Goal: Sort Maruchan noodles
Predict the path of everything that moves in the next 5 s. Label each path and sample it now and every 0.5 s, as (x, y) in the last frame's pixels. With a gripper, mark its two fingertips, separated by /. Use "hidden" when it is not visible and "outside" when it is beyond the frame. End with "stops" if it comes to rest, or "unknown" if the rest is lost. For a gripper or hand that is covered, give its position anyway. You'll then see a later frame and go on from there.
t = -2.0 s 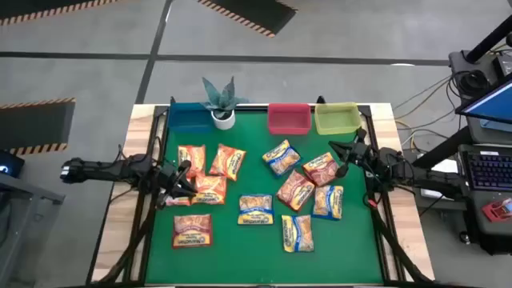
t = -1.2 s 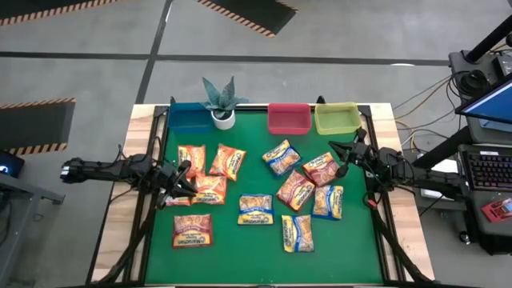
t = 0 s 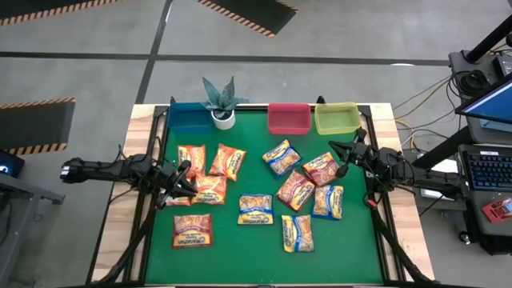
robot's left gripper: (197, 194)/(196, 196) (197, 194)/(196, 196) (197, 194)/(196, 196) (197, 194)/(196, 196) (197, 194)/(196, 196) (193, 175)/(192, 177) (165, 147)/(163, 149) (152, 140)/(151, 142) (182, 140)/(182, 143) (214, 152)/(215, 154) (220, 177)/(224, 179)
robot's right gripper: (326, 145)/(326, 145) (326, 145)/(326, 145) (326, 145)/(326, 145) (326, 145)/(326, 145) (326, 145)/(326, 145) (326, 145)/(326, 145) (331, 136)/(331, 136) (341, 122)/(341, 122) (334, 118)/(334, 118) (331, 117)/(331, 117) (327, 123)/(327, 123)

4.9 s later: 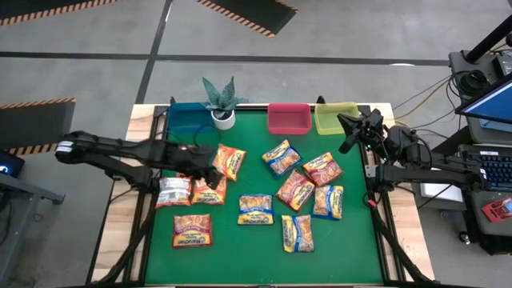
orange ramen packet: (228, 162) (228, 162) (228, 162) (229, 162) (231, 162) (244, 159) (266, 137) (284, 110) (288, 108) (286, 110) (282, 116)
robot's left gripper: (219, 175)/(222, 177) (218, 166)/(227, 172) (220, 154)/(228, 159) (218, 161)/(226, 165) (224, 163)/(227, 164) (236, 163)/(236, 163) (255, 130)/(256, 131) (275, 106)/(276, 106) (279, 108)/(279, 108) (277, 110)/(277, 111) (278, 111)/(278, 114)
robot's right gripper: (329, 119)/(329, 119) (325, 134)/(326, 134) (326, 139)/(326, 139) (326, 140)/(326, 140) (326, 139)/(326, 139) stops

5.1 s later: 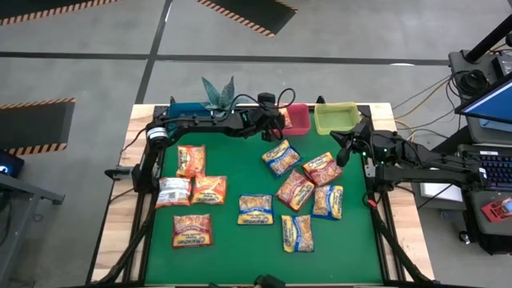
robot's left gripper: (278, 111)/(278, 114) (281, 116)/(282, 119) (266, 146)/(266, 148) (258, 142)/(258, 142) (253, 142)/(253, 142) (251, 135)/(251, 135) (251, 134)/(251, 134) (250, 135)/(250, 135) (250, 135)/(250, 135) (248, 140)/(248, 140) (246, 144)/(246, 144)
robot's right gripper: (326, 135)/(326, 135) (326, 135)/(326, 135) (319, 137)/(319, 137) (302, 120)/(302, 120) (288, 106)/(288, 106) (278, 107)/(278, 107) (276, 111)/(278, 103) (274, 118)/(275, 111) (277, 108)/(277, 108) (282, 114)/(282, 114) (286, 147)/(286, 147)

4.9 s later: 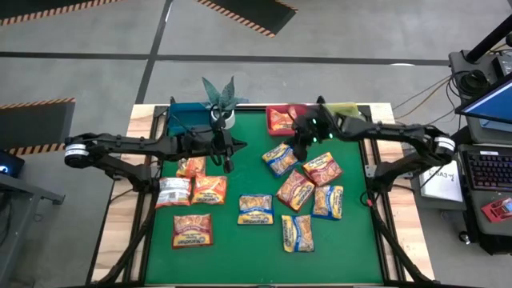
robot's left gripper: (246, 144)/(246, 144) (246, 144)/(246, 144) (248, 146)/(248, 146) (266, 160)/(266, 160) (270, 166)/(270, 166) (270, 168)/(270, 168) (269, 168)/(269, 168) (270, 168)/(270, 168) (270, 168)/(270, 168) (266, 167)/(266, 167) (263, 162)/(263, 162)
robot's right gripper: (284, 143)/(284, 143) (296, 153)/(296, 153) (297, 153)/(300, 151) (291, 154)/(300, 148) (288, 156)/(298, 150) (283, 158)/(292, 152) (273, 163)/(279, 157) (273, 161)/(279, 156) (275, 160)/(277, 158) (276, 159)/(277, 158) (286, 157)/(287, 156)

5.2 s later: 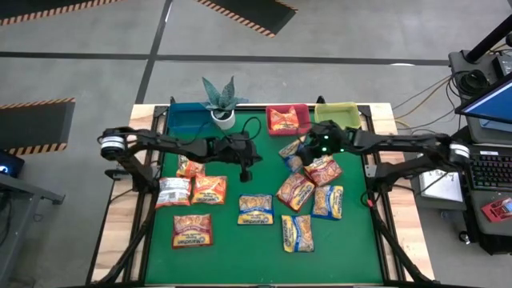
blue ramen packet: (295, 154) (313, 140) (325, 123) (330, 118) (330, 117) (328, 117) (326, 118) (324, 120) (319, 129) (309, 144) (299, 153)
robot's left gripper: (262, 159)/(262, 159) (261, 154)/(261, 154) (259, 146)/(259, 146) (253, 141)/(253, 141) (252, 140)/(252, 140) (252, 140)/(252, 140) (252, 140)/(252, 140) (252, 141)/(252, 141) (253, 141)/(253, 141) (255, 146)/(255, 146) (257, 155)/(257, 155)
robot's right gripper: (297, 153)/(298, 152) (314, 136)/(316, 135) (328, 121)/(330, 120) (332, 116)/(335, 114) (330, 107)/(332, 106) (323, 114)/(325, 113) (319, 116)/(322, 115) (316, 116)/(323, 113) (307, 111)/(317, 106) (298, 131)/(307, 123) (303, 155)/(311, 148)

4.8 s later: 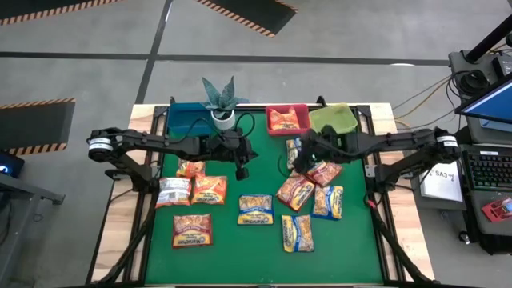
blue ramen packet: (298, 153) (299, 153) (299, 153) (299, 152) (297, 152) (296, 152) (295, 152) (295, 145) (307, 128) (325, 114) (328, 111)
robot's left gripper: (257, 155)/(257, 155) (260, 155)/(260, 155) (282, 157)/(282, 157) (291, 160)/(291, 160) (287, 160)/(287, 160) (287, 160)/(287, 160) (286, 161)/(286, 161) (279, 155)/(279, 155) (263, 147)/(263, 147) (257, 145)/(257, 145) (249, 138)/(249, 138)
robot's right gripper: (299, 151)/(307, 143) (308, 153)/(317, 147) (308, 149)/(315, 144) (306, 150)/(313, 147) (301, 149)/(307, 147) (294, 152)/(300, 150) (296, 151)/(297, 151) (296, 145)/(297, 145) (310, 122)/(312, 121) (331, 109)/(332, 109) (332, 113)/(333, 112)

